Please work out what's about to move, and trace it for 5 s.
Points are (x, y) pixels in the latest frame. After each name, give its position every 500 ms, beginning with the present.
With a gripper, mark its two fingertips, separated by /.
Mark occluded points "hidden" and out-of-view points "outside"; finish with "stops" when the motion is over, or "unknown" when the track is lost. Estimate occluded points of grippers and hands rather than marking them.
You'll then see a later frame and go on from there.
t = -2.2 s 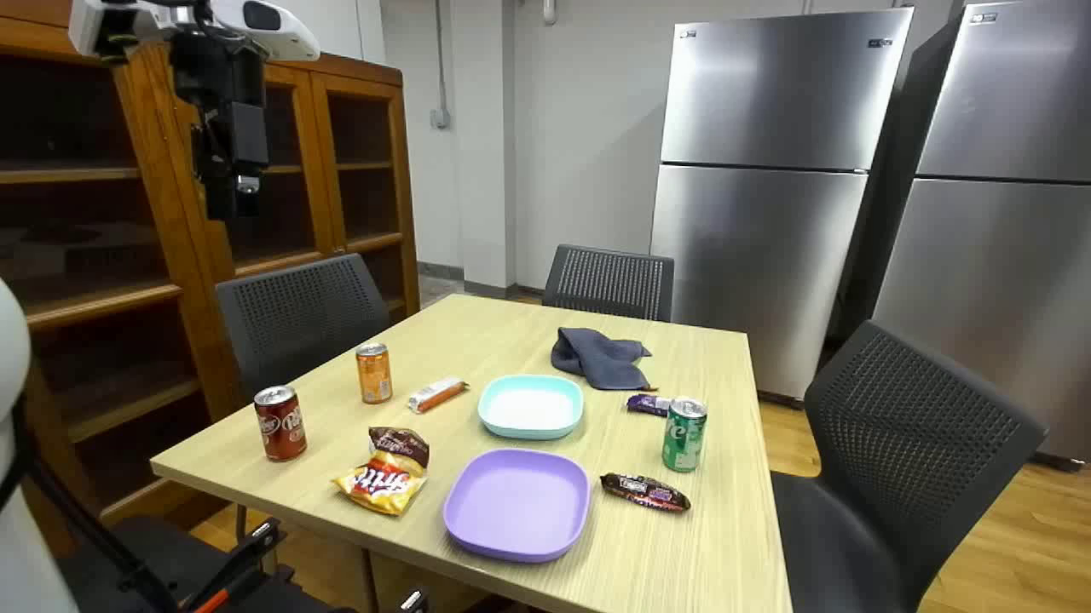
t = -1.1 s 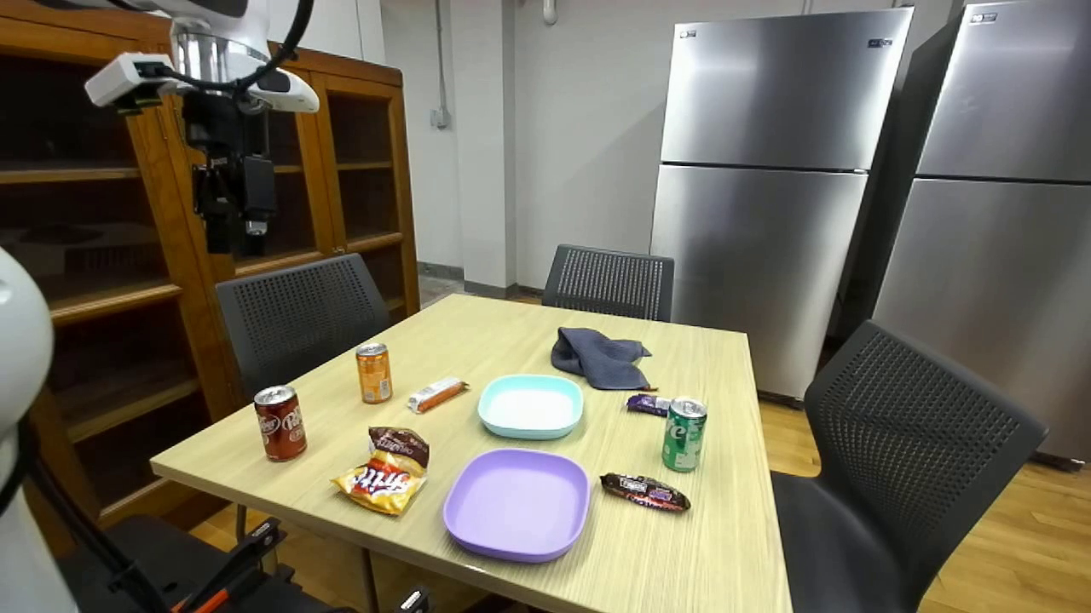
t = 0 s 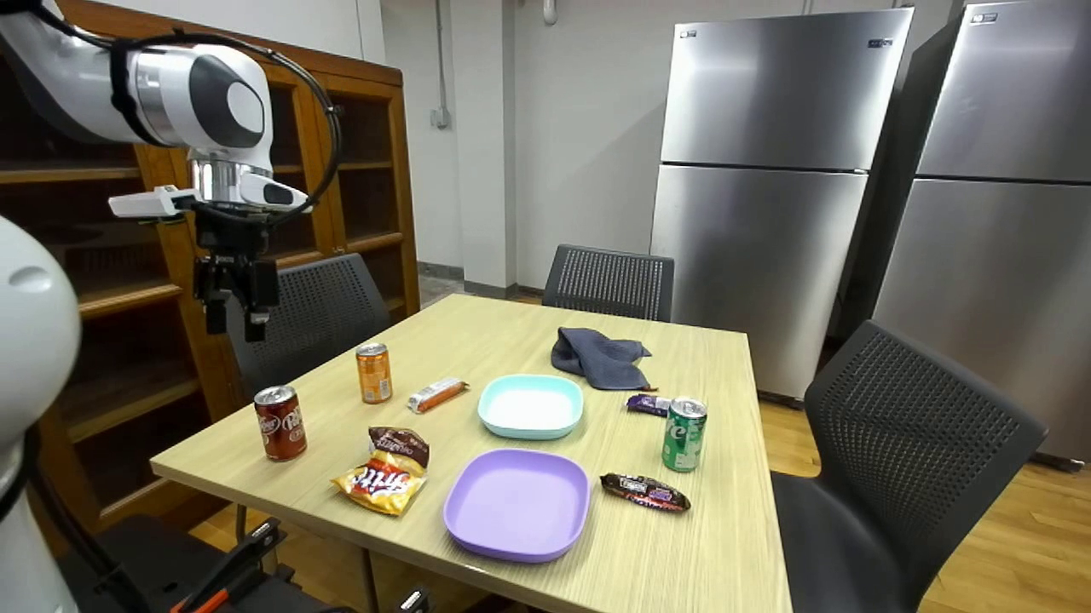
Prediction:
gripper: (259, 338)/(219, 331) (257, 365)/(219, 357) (273, 381)/(236, 377) (271, 381)/(233, 377) (271, 382)/(233, 378) (274, 388)/(234, 381) (286, 394)/(244, 389) (296, 399)/(253, 392) (298, 405)/(255, 397) (296, 409)/(255, 401) (290, 412)/(262, 407)

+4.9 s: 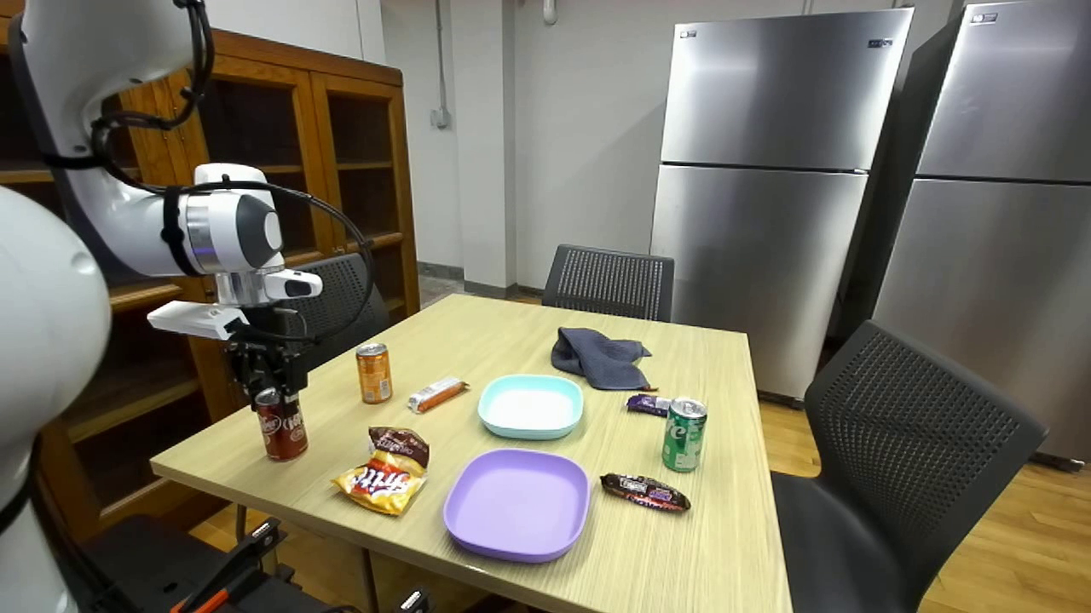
dark red Dr Pepper can: (281, 424) (281, 421) (310, 405) (341, 389) (373, 373) (411, 365) (450, 352) (484, 342) (500, 356) (503, 374) (507, 382)
gripper: (290, 412)/(262, 407) (291, 410)/(262, 405) (308, 388)/(279, 383) (340, 375)/(314, 370) (378, 364)/(355, 358) (416, 357)/(394, 350) (455, 344)/(434, 337) (493, 332)/(471, 325) (511, 349)/(489, 341) (512, 369)/(491, 361) (514, 373)/(493, 365)

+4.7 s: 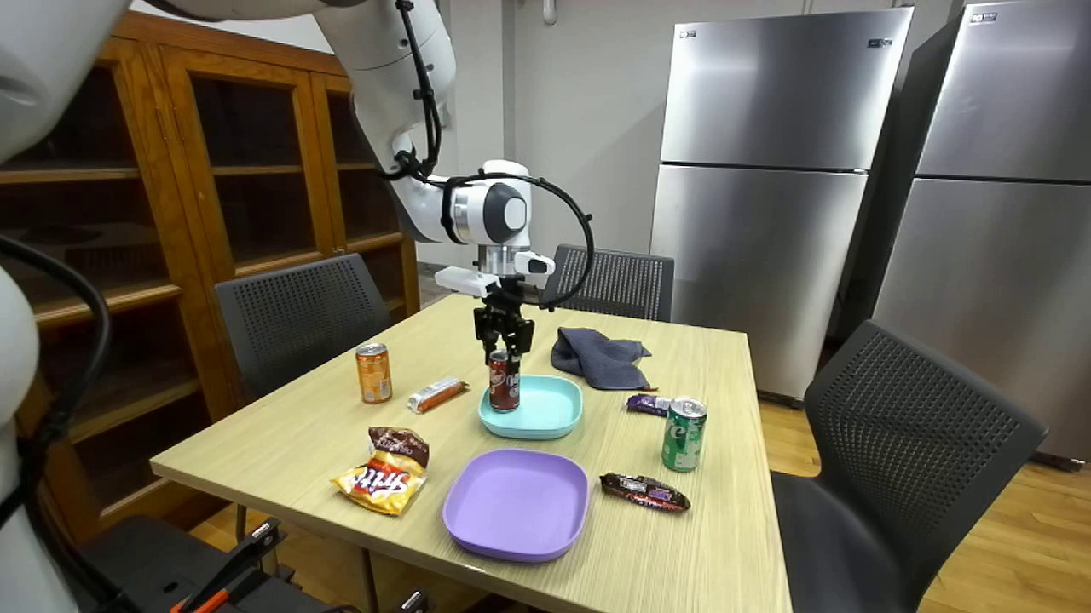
gripper: (513, 373)/(492, 365) (518, 372)/(497, 364) (533, 375)/(512, 366) (540, 371)/(509, 358) (547, 352)/(516, 340) (547, 331)/(516, 319) (512, 326)/(480, 315) (484, 335)/(450, 325) (470, 360)/(436, 349) (461, 378)/(426, 367) (462, 389)/(428, 377)

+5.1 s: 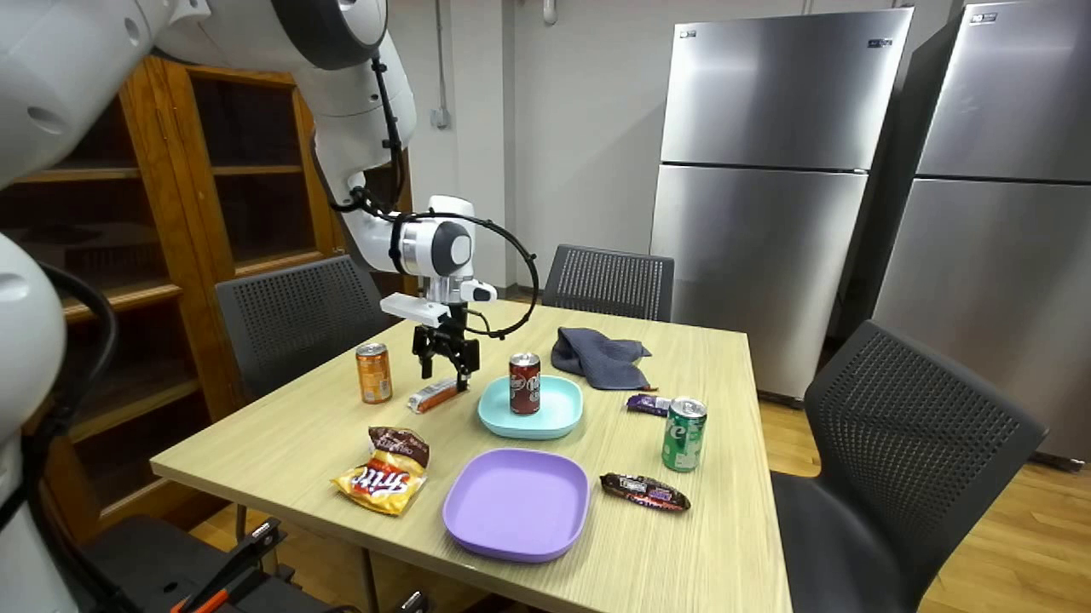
orange and white snack bar: (438, 395) (438, 395) (438, 395) (437, 394) (438, 382) (437, 371) (423, 378) (429, 395) (454, 411) (479, 428) (488, 446)
gripper: (462, 390)/(428, 378) (457, 395)/(423, 384) (452, 399)/(423, 389) (445, 399)/(430, 394) (448, 388)/(432, 383) (449, 373)/(432, 369) (434, 383)/(416, 379) (426, 398)/(406, 395) (458, 409)/(436, 406) (495, 427)/(471, 425) (511, 448)/(485, 448)

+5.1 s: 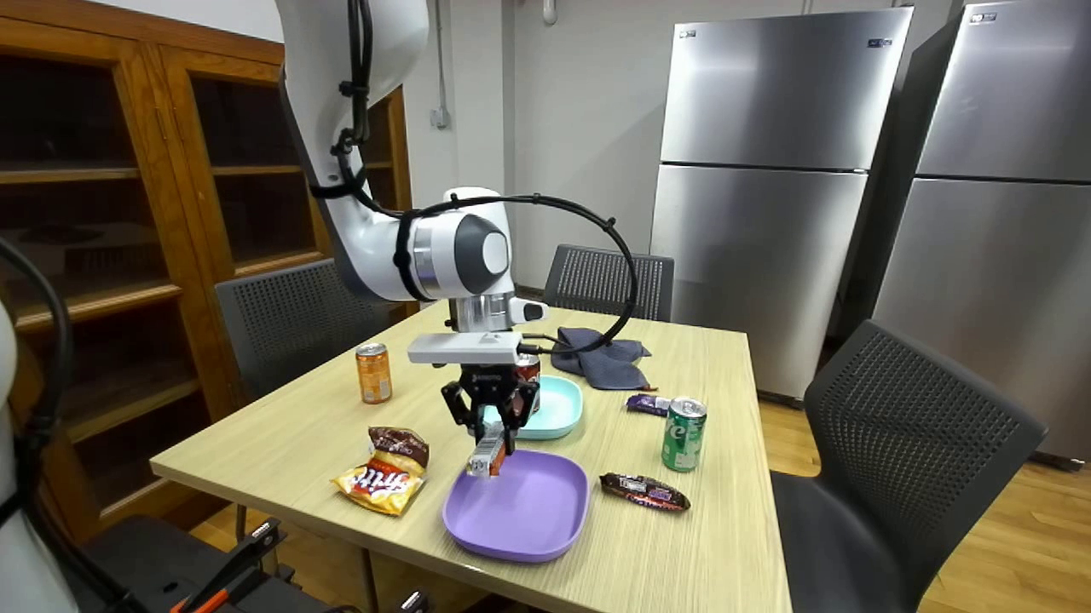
orange and white snack bar: (489, 451) (480, 467) (476, 476) (477, 482) stops
gripper: (509, 452)/(483, 451) (499, 467)/(473, 467) (497, 475)/(470, 475) (497, 479)/(468, 478) (522, 453)/(462, 452) (531, 440)/(471, 434) (558, 450)/(504, 430) (581, 452)/(535, 426) (582, 453)/(536, 427) (580, 456)/(540, 427) (596, 465)/(569, 433)

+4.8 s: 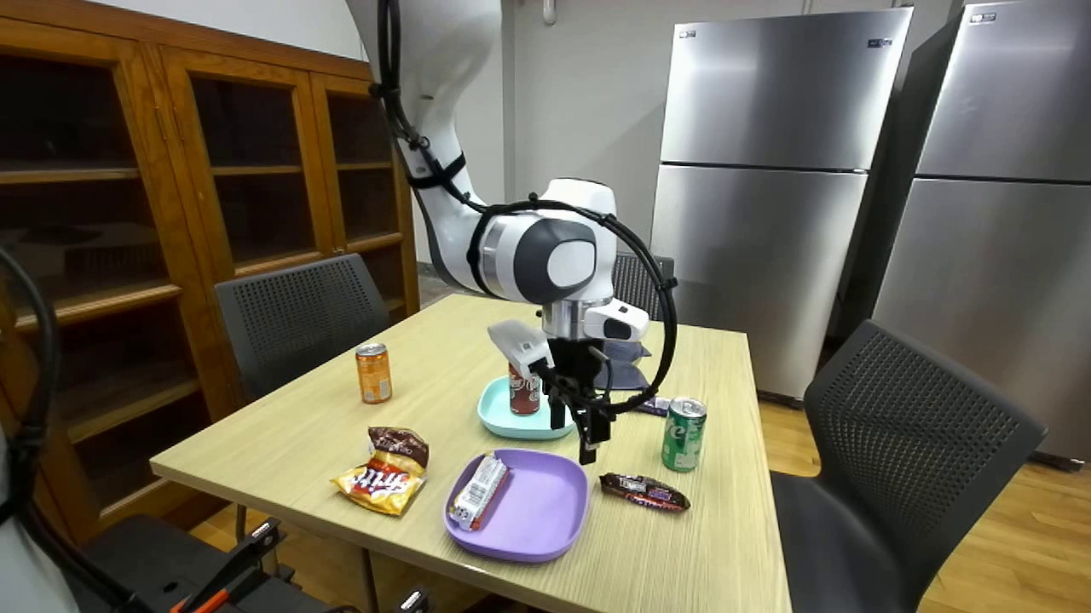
dark brown candy bar: (644, 492) (644, 492) (644, 492) (644, 492) (644, 493) (646, 495) (649, 496) (652, 497) (644, 480) (630, 455) (620, 436)
gripper: (588, 462)/(556, 430) (611, 470)/(590, 435) (631, 486)/(616, 449) (646, 504)/(634, 465) (648, 513)/(638, 476) (648, 509)/(644, 494) (648, 503)/(646, 499) (649, 500)/(648, 496) (655, 471)/(654, 467) (650, 447)/(647, 443) (607, 429)/(603, 426)

